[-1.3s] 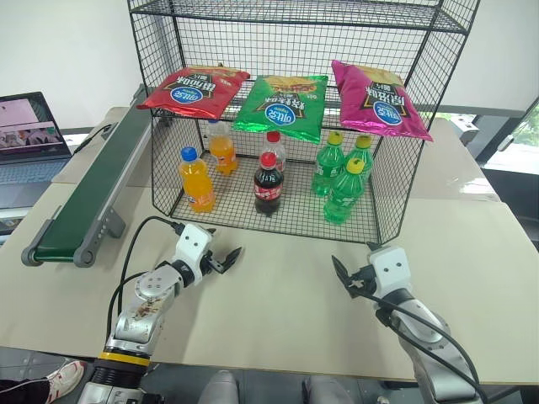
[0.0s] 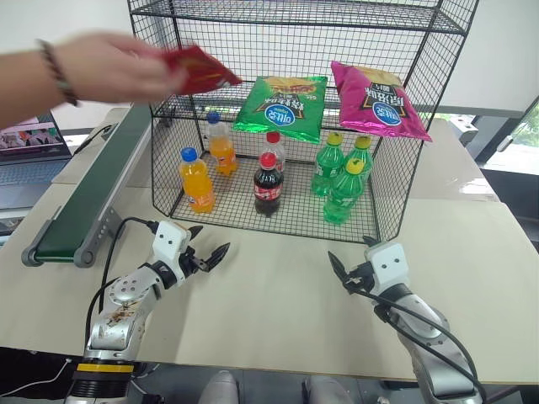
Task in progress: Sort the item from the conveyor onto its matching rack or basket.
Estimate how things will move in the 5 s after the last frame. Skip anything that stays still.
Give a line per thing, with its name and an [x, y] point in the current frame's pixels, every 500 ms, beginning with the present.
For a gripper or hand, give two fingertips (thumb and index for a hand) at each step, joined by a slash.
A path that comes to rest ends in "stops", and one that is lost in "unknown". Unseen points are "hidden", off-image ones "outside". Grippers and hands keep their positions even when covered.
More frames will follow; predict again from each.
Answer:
red chip bag: [190, 72] [129, 64] [127, 93] [119, 117] [108, 136] [98, 157] [79, 186] [65, 204] [64, 205] [117, 136] [173, 44]
left gripper: [203, 226]/[230, 243] [198, 225]/[226, 241] [185, 221]/[214, 236] [130, 202]/[145, 213] [66, 197]/[72, 218] [45, 203]/[54, 232] [35, 207]/[46, 237] [29, 213]/[35, 229] [35, 200]/[38, 208] [85, 111]/[88, 118] [135, 0]/[139, 3]
right gripper: [328, 252]/[363, 237] [326, 251]/[361, 235] [324, 250]/[358, 233] [288, 233]/[314, 200] [257, 220]/[276, 171] [253, 215]/[270, 166] [253, 213]/[271, 164] [252, 211]/[271, 162] [252, 210]/[272, 162] [256, 202]/[281, 156] [274, 168]/[307, 127]
human hand: [184, 77]/[167, 51] [123, 66]/[129, 52] [76, 110]/[83, 97] outside outside outside outside outside outside outside outside

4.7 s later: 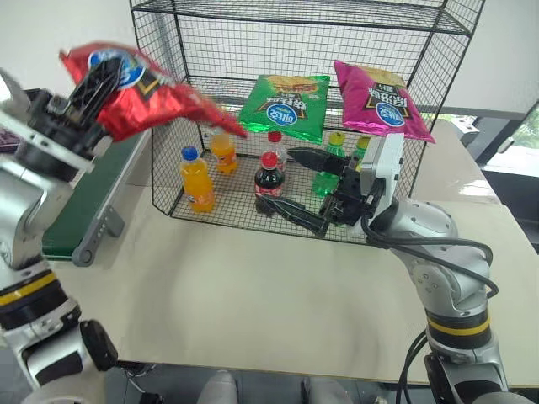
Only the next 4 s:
red chip bag: [150, 93] [178, 64] [187, 95] [186, 95] [185, 95] [188, 91] [193, 89] [193, 85] [195, 84]
green chip bag: [282, 107] [285, 106] [290, 104] [292, 103] stops
left gripper: [115, 58]/[119, 66] [145, 30]/[148, 35] [163, 78]/[165, 84] [170, 85]/[172, 91] [177, 93]/[179, 98] [179, 87]/[182, 102] [184, 73]/[189, 98] [183, 97]/[189, 132] [179, 189]/[215, 184]
right gripper: [259, 196]/[286, 151] [277, 156]/[316, 117] [282, 139]/[327, 104] [280, 146]/[325, 111] [279, 153]/[322, 117] [280, 154]/[323, 118] [280, 154]/[323, 118] [277, 155]/[319, 121] [291, 196]/[329, 168]

